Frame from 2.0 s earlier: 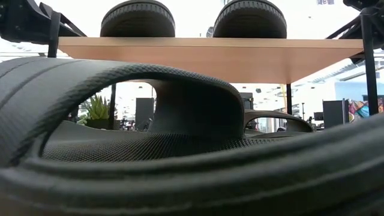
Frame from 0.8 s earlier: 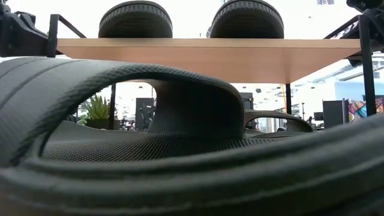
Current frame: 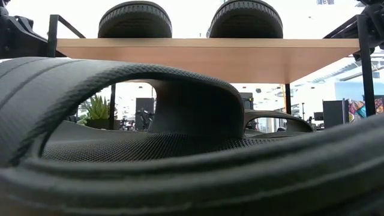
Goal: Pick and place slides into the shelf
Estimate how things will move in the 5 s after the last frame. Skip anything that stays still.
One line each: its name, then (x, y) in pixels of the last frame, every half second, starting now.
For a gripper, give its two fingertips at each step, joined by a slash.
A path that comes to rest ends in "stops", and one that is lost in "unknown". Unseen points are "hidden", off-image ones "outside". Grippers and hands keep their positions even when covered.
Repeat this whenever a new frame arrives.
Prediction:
black slide sandal: (174, 144) (174, 144) (174, 144) (174, 144) (174, 144) (174, 144) (174, 144) (174, 144) (163, 143) (146, 142) (133, 128)
robot's left gripper: (68, 53)/(68, 53) (35, 26)/(35, 26) outside (8, 3)/(8, 3) outside outside outside outside stops
robot's right gripper: (318, 48)/(318, 48) (326, 34)/(326, 34) outside outside outside outside (255, 30)/(217, 16) (257, 59)/(216, 33) (229, 80)/(207, 39) (189, 88)/(173, 53) (166, 74)/(165, 71)

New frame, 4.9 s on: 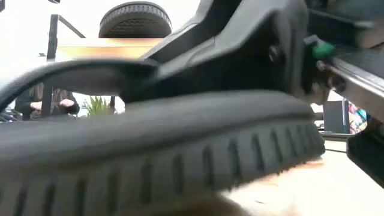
black slide sandal: (132, 141) (138, 77) (158, 47) (185, 69) (157, 95) (164, 116) (161, 138) stops
robot's left gripper: outside outside outside outside outside outside outside outside outside outside (100, 102)/(99, 102)
robot's right gripper: (165, 89)/(161, 78) outside outside (201, 45)/(201, 45) (183, 74)/(183, 74) (190, 87)/(190, 87) (178, 120)/(180, 115) (180, 111)/(184, 95) (205, 3)/outside outside (309, 28)/(309, 28)

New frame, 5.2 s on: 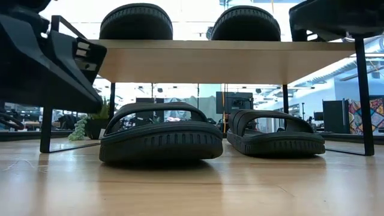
black slide sandal: (161, 136) (161, 136) (161, 136) (161, 136) (161, 136) (161, 136) (153, 135) (148, 135) stops
robot's left gripper: (98, 110)/(96, 110) (63, 99)/(63, 99) (67, 91)/(64, 91) (87, 91)/(85, 91) (80, 118)/(80, 118) (61, 115)/(60, 115) (61, 115)/(61, 115) (51, 115)/(50, 116) (16, 100)/(16, 100) (119, 120)/(119, 120) (114, 131)/(114, 131)
robot's right gripper: (304, 45)/(304, 45) (314, 1)/(314, 1) outside (298, 105)/(298, 105) (252, 124)/(252, 124) (235, 122)/(235, 122) (222, 138)/(222, 138) (221, 131)/(221, 131) (293, 21)/(293, 21) outside outside

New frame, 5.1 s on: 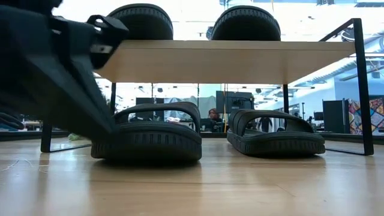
black slide sandal: (149, 135) (156, 135) (166, 134) stops
robot's left gripper: (115, 135)/(115, 135) (131, 155)/(131, 155) (145, 153)/(145, 153) outside outside outside outside outside (76, 1)/(76, 1) (85, 36)/(85, 36) (78, 30)/(78, 30)
robot's right gripper: outside outside outside outside outside outside outside outside (312, 17)/(312, 17) (317, 12)/(317, 12) (316, 17)/(316, 17)

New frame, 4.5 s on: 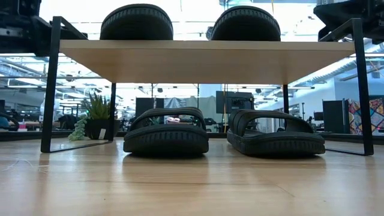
robot's left gripper: (86, 38)/(86, 38) (77, 31)/(77, 31) (74, 32)/(74, 32) (75, 34)/(75, 34) stops
robot's right gripper: (316, 12)/(316, 12) (316, 17)/(316, 17) (314, 19)/(314, 19) stops

